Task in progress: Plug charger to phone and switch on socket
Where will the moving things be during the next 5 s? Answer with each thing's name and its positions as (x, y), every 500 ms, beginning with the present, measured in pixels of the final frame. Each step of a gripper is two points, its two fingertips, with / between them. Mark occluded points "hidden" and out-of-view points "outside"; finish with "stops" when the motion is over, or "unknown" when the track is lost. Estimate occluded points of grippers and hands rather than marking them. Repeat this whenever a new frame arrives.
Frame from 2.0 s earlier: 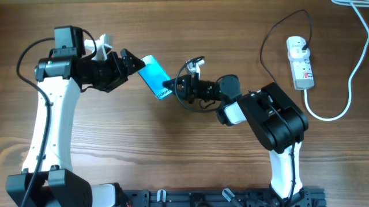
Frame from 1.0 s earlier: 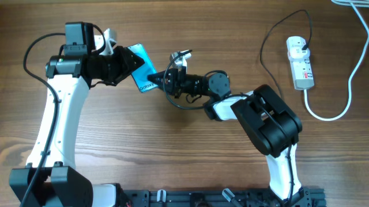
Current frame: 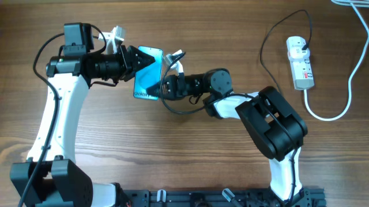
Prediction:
blue-screen smartphone: (148, 73) (152, 83) (153, 78) (151, 73) (143, 72) (127, 77) (143, 84) (159, 91) (168, 96) (176, 105) (195, 127)
robot's left gripper: (148, 65)/(154, 59) (153, 72)/(158, 67) (156, 72)/(161, 68) (162, 70)/(165, 68) (158, 67)/(159, 67) (137, 72)/(137, 71) (166, 82)/(166, 81) (181, 92)/(181, 91) (180, 94)/(180, 93) (189, 103)/(189, 102) (205, 132)/(206, 131)
robot's right gripper: (148, 94)/(148, 94) (156, 103)/(156, 103) (156, 98)/(156, 98) (153, 92)/(153, 92) (156, 86)/(154, 91) (172, 71)/(170, 77) (184, 69)/(185, 79) (182, 83)/(183, 92) (191, 56)/(196, 64) (215, 46)/(233, 47) (225, 84)/(245, 84)

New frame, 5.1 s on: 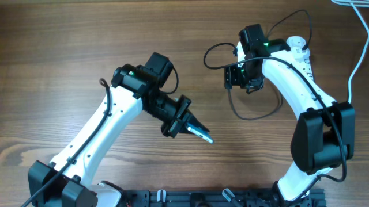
blue-screen smartphone: (199, 132) (187, 108) (189, 96) (165, 82) stops
robot's left gripper: (207, 135)/(207, 134) (184, 102)/(185, 101) (186, 93)/(186, 92) (171, 80)/(171, 80) (170, 83)/(171, 82) stops
robot's right gripper: (225, 85)/(245, 85) (226, 82)/(240, 83) (221, 83)/(246, 84) (226, 80)/(240, 81) (227, 89)/(240, 89) (228, 90)/(233, 90) (228, 93)/(231, 93) (224, 117)/(233, 116) (220, 90)/(227, 89) (218, 90)/(222, 89) (221, 92)/(222, 92)

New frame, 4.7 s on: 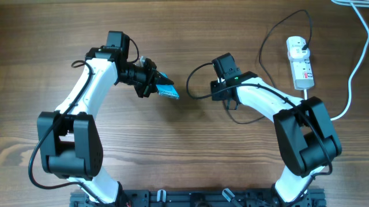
blue-screen smartphone: (165, 85) (164, 82) (164, 81) (164, 80) (164, 79) (164, 64) (174, 64) (180, 62) (181, 59) stops
black charger cable: (267, 72) (266, 72) (266, 73) (266, 74) (266, 74) (258, 81) (250, 78) (245, 75) (244, 73) stops
robot's left gripper: (172, 85)/(172, 84) (172, 82)/(172, 81) (172, 80)/(173, 79) (172, 80)/(172, 79) (171, 79)/(171, 79) (173, 65)/(173, 64) (188, 65)/(189, 65) (191, 57)/(191, 57) stops
robot's right gripper: (219, 91)/(223, 91) (221, 95)/(221, 95) (219, 98)/(224, 97) (222, 100)/(222, 100) (223, 105)/(223, 105) (216, 117)/(216, 117) (196, 115)/(196, 115) (187, 103)/(187, 103) (187, 101)/(188, 101) (189, 98)/(189, 98) (189, 96)/(189, 96)

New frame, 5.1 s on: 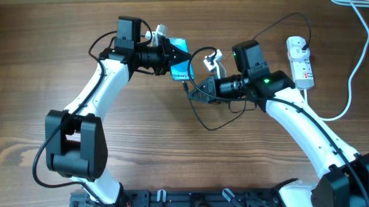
blue-screen smartphone: (180, 59) (180, 59) (147, 60) (125, 60) (125, 60) (125, 59) (127, 55) (130, 55) (130, 55) (130, 53) (142, 49)
black charger cable: (244, 72) (251, 72) (250, 73) (250, 74) (252, 74) (251, 74) (249, 74) (250, 74) (251, 74) (247, 75) (239, 75)
robot's left gripper: (190, 58)/(190, 57) (190, 58)/(190, 58) (155, 54)/(156, 53) (130, 58)/(130, 57) (130, 58)/(130, 57) (130, 58)/(130, 57) (138, 51)/(138, 51) (138, 52)/(138, 51) (138, 52)/(138, 51) (138, 52)/(138, 51) (162, 47)/(162, 47)
robot's right gripper: (189, 96)/(189, 96) (188, 87)/(188, 87) (183, 109)/(194, 104) (180, 100)/(183, 97) (183, 106)/(189, 101) (187, 107)/(188, 106) (186, 107)/(189, 105) (187, 109)/(191, 106) (187, 108)/(188, 107) (183, 106)/(183, 106) (175, 102)/(175, 102)

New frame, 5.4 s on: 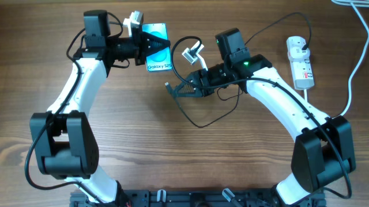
blue-screen smartphone: (157, 47) (160, 39) (160, 34) (158, 32) (157, 32) (156, 31) (156, 31) (156, 31) (155, 31) (154, 30) (152, 29)
black charger cable: (238, 71) (236, 67) (235, 65) (236, 64) (236, 63) (236, 63) stops
robot's left gripper: (169, 44)/(169, 44) (172, 36)/(172, 36) (172, 32)/(172, 31) (167, 28)/(167, 28) (168, 28)/(168, 27) (168, 27)/(168, 27) (168, 27)/(168, 27) (168, 27)/(168, 27) (166, 27)/(166, 26) stops
robot's right gripper: (173, 93)/(173, 93) (170, 80)/(170, 80) (168, 73)/(168, 73) (171, 70)/(171, 70) (168, 69)/(168, 69) (167, 66)/(167, 66) (165, 67)/(165, 67) (165, 67)/(165, 67) (165, 68)/(165, 68) (165, 67)/(165, 67) (164, 64)/(164, 64)

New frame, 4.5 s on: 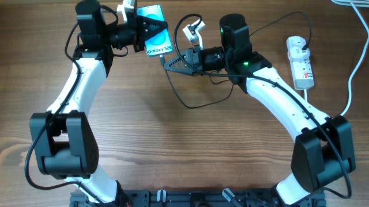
blue-screen smartphone: (155, 30) (152, 29) (149, 27) (144, 51) (137, 76) (131, 88) stops
black charger cable: (235, 63) (236, 60) (237, 58) (243, 64) (247, 69) (248, 70) (250, 72) (253, 72) stops
robot's left gripper: (166, 27)/(166, 26) (166, 26)/(166, 26) (161, 23)/(161, 23) (163, 36)/(163, 35) (134, 79)/(135, 78) (132, 84)/(132, 83) (132, 84)/(132, 84) (131, 82)/(132, 82) stops
robot's right gripper: (165, 67)/(165, 67) (165, 65)/(165, 65) (164, 58)/(164, 58) (165, 51)/(165, 51) (206, 86)/(232, 83) (177, 103)/(190, 93) (216, 139)/(233, 129) (196, 101)/(198, 100) (194, 104)/(197, 102) (192, 106)/(198, 100) (197, 104)/(200, 102)

